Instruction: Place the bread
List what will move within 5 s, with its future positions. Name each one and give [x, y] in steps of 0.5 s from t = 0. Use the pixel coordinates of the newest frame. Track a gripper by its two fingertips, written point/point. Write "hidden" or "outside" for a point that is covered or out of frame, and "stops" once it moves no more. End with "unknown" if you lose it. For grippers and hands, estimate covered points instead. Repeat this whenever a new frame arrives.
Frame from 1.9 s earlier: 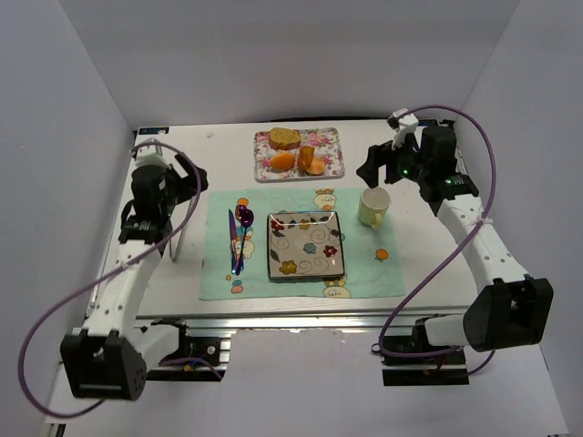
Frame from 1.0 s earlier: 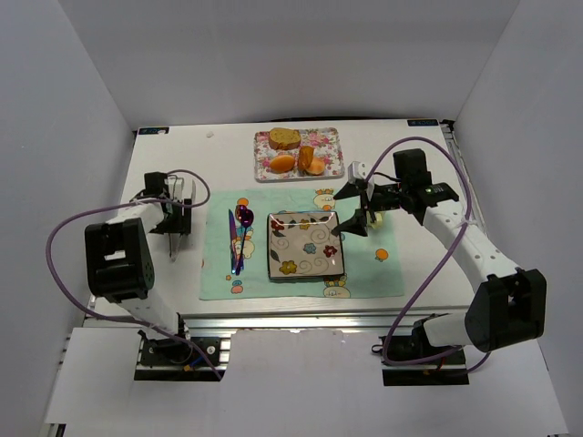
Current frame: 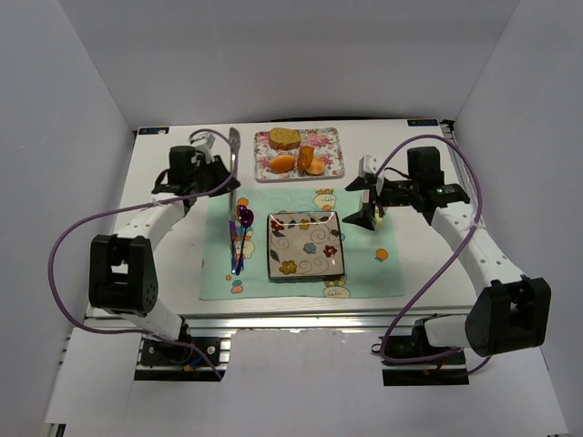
metal tongs: [234, 173] [252, 167] [250, 173] [253, 175] [255, 174] [252, 172] [252, 193] [272, 246] [273, 249] [272, 233] [279, 189]
oval orange bread roll: [282, 161] [282, 163] [282, 163] [282, 163] [282, 161] [280, 154] [290, 165] [310, 228] [312, 237] stops
robot's left gripper: [234, 184]/[238, 183] [251, 170]/[260, 171] [242, 177]/[251, 183] [243, 170]/[252, 179] [247, 172]/[255, 181] [252, 179]/[252, 179] [248, 201]/[248, 201] [269, 262]/[272, 264] [266, 251]/[275, 257] [270, 231]/[275, 234] [274, 192]/[278, 197]

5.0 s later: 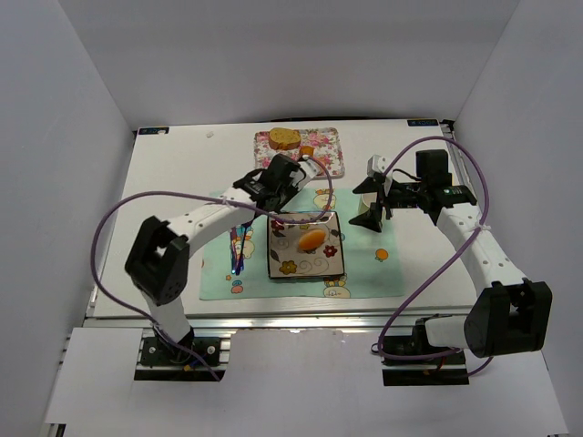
metal tongs: [280, 188] [286, 174] [290, 175] [290, 175] [292, 177] [292, 177] [288, 174] [279, 174] [262, 200] [262, 230] [266, 243]
long brown bread piece: [306, 158] [306, 158] hidden hidden hidden hidden hidden hidden [285, 186] [291, 214] [296, 225]
robot's left gripper: [273, 194]/[278, 199] [279, 163]/[286, 168] [282, 169]/[292, 177] [284, 170]/[295, 179] [284, 172]/[294, 180] [283, 178]/[291, 185] [282, 179]/[286, 181] [274, 166]/[277, 168] [257, 208]/[261, 210] [259, 240]/[263, 242] [262, 250]/[268, 254]

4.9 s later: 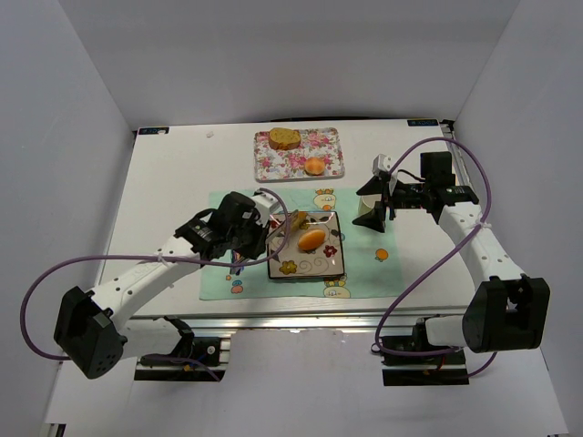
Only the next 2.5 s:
metal tongs: [266, 242] [267, 244] [261, 236] [209, 207] [178, 224] [177, 227]
robot's left gripper: [261, 247]/[265, 250] [262, 250]/[270, 255] [265, 245]/[270, 248] [203, 214]/[207, 214] [172, 235]/[188, 231] [160, 221]/[184, 212]
robot's right gripper: [352, 221]/[356, 193] [352, 221]/[356, 193] [352, 221]/[356, 193] [351, 221]/[356, 193] [352, 216]/[356, 188] [356, 198]/[372, 180]

